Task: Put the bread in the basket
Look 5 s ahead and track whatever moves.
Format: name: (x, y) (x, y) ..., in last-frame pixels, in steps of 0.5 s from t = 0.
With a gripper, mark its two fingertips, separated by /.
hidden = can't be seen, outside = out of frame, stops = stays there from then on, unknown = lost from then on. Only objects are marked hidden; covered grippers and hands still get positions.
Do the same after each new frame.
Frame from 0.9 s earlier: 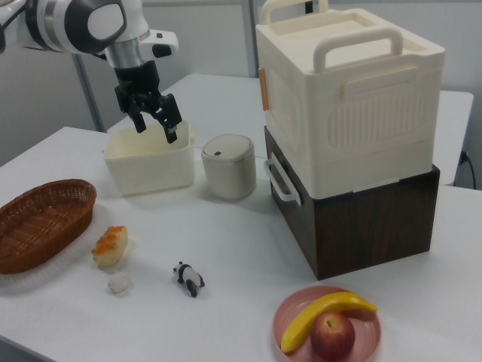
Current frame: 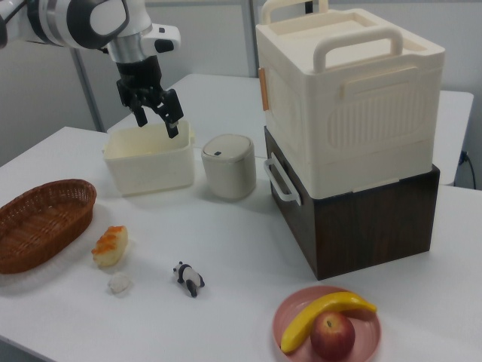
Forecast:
toasted bread roll: (110, 246) (110, 246) (110, 246) (110, 246) (111, 241) (113, 229) (116, 217) (78, 209) (40, 201) (33, 211) (31, 223)
gripper: (173, 135)/(145, 125) (151, 156)/(121, 149) (129, 200)/(98, 195) (117, 230)/(84, 230) (120, 246)/(87, 248) (117, 248)/(99, 249) (117, 223)/(112, 224) (102, 189)/(98, 189) (42, 200)/(37, 201) (35, 198)/(5, 201) (57, 169)/(25, 173)

